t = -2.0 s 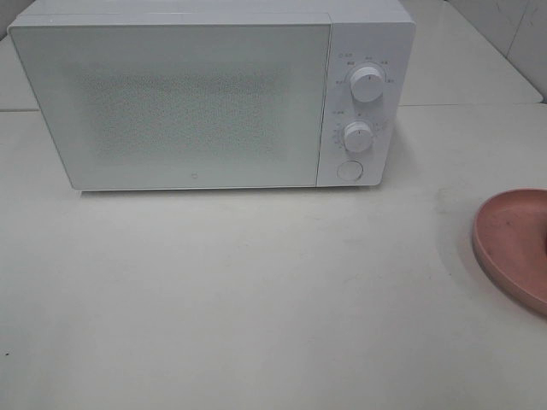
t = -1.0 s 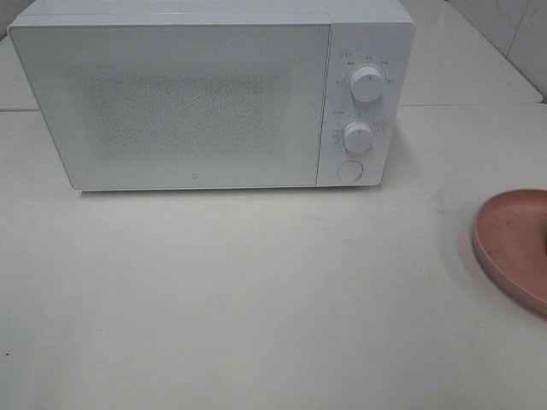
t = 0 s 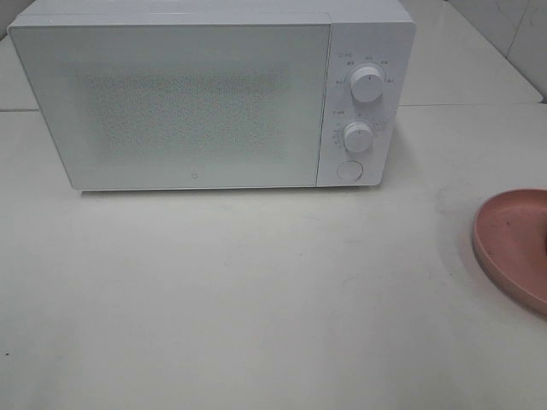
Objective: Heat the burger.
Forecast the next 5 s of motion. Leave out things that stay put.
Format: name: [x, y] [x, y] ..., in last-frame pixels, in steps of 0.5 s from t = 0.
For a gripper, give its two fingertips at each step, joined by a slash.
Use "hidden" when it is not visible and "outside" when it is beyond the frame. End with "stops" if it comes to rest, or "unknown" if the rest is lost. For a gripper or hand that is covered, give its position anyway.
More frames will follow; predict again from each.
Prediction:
black robot gripper: outside outside outside outside outside [492, 160]/[498, 160] [437, 186]/[442, 186] [399, 194]/[404, 194] [397, 199]/[402, 200] [398, 200]/[401, 204] [399, 206]/[399, 211]

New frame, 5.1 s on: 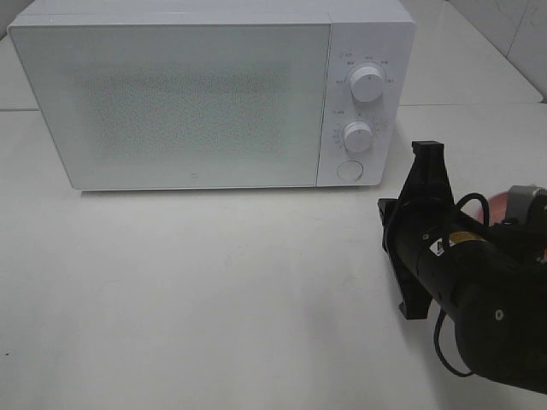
white microwave door: [182, 106] [182, 106] [182, 106] [182, 106] [182, 106] [170, 126] [159, 146] [140, 169] [117, 186] [107, 192] [105, 193]
black robot gripper: [399, 207]/[399, 212] [386, 187]/[386, 192] [368, 175]/[368, 180] [358, 173]/[358, 178] [350, 168]/[350, 173] [349, 168]/[349, 173] [348, 168]/[348, 173] [347, 167]/[347, 172] [346, 164]/[346, 169] [343, 160]/[344, 166] [348, 189]/[372, 189]

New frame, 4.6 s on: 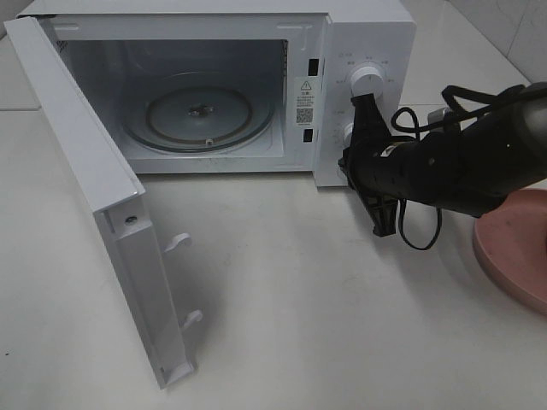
black robot gripper: [343, 160]/[344, 165] [349, 196]/[380, 195] [366, 227]/[424, 219] [425, 238]/[500, 222] [458, 237]/[545, 218] [474, 249]/[545, 236] [462, 259]/[537, 246] [459, 278]/[528, 266] [475, 275]/[513, 266] [489, 273]/[501, 266] [500, 273]/[512, 266]

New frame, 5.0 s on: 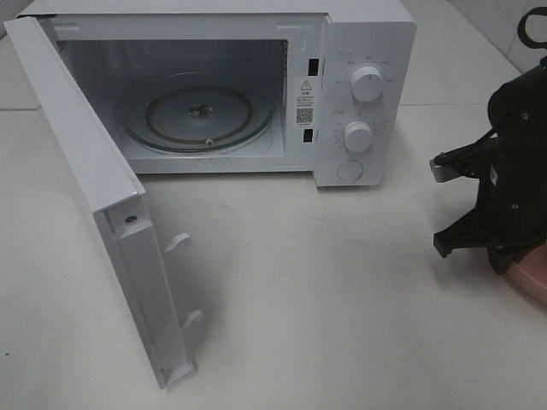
pink plate: [545, 255] [545, 256] [545, 257] [545, 258] [542, 255] [506, 247] [462, 238] [426, 230] [395, 223] [363, 216] [337, 206]
burger: hidden hidden hidden hidden hidden [529, 201] [483, 190] [438, 178] [397, 170] [356, 161] [325, 153]
black robot gripper: [500, 273]/[512, 266] [506, 281]/[516, 272] [511, 289]/[520, 278] [515, 297]/[523, 286] [511, 309]/[517, 295] [486, 312]/[490, 296] [461, 308]/[463, 291] [438, 300]/[439, 283] [418, 291]/[418, 274] [397, 282]/[397, 265] [383, 270]/[381, 253]

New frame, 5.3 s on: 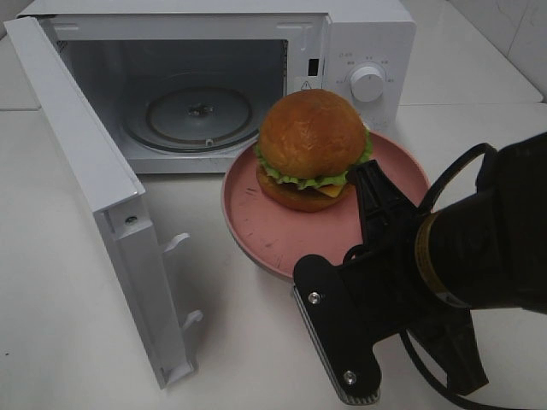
pink plate: [326, 203] [314, 208] [305, 216] [295, 212] [296, 208] [293, 206] [284, 190] [269, 182] [251, 172] [235, 164] [219, 157]
burger: [312, 150] [294, 157] [282, 167] [272, 164] [276, 159] [274, 156] [266, 141] [254, 137] [237, 130] [224, 124] [210, 117]
black robot gripper: [378, 266]/[377, 249] [376, 265]/[375, 249] [377, 266]/[376, 250] [374, 258]/[373, 241] [377, 249]/[377, 233] [375, 246]/[375, 230] [359, 228]/[359, 213] [335, 219]/[335, 204] [309, 209]/[309, 195] [285, 200]/[285, 186] [261, 190]/[261, 178]

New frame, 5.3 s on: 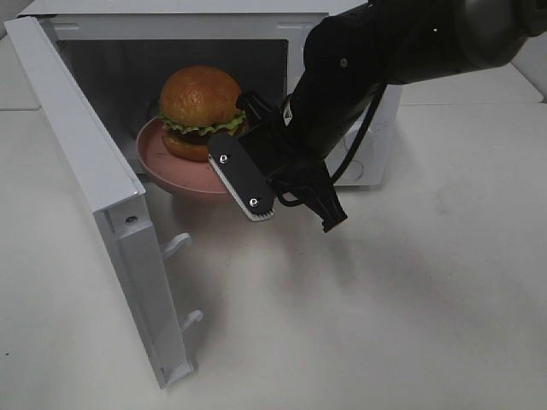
pink plate: [209, 152] [206, 140] [202, 128] [197, 119] [193, 115] stops
burger: [202, 114] [198, 101] [194, 88] [189, 79] [184, 79] stops
black robot gripper: [247, 184]/[247, 173] [240, 171]/[240, 159] [233, 157]/[233, 146] [224, 146]/[224, 136] [214, 146]/[217, 133] [212, 154]/[217, 127] [230, 177]/[231, 124] [262, 204]/[262, 139] [314, 236]/[318, 168] [387, 252]/[400, 188] [441, 254]/[460, 197]

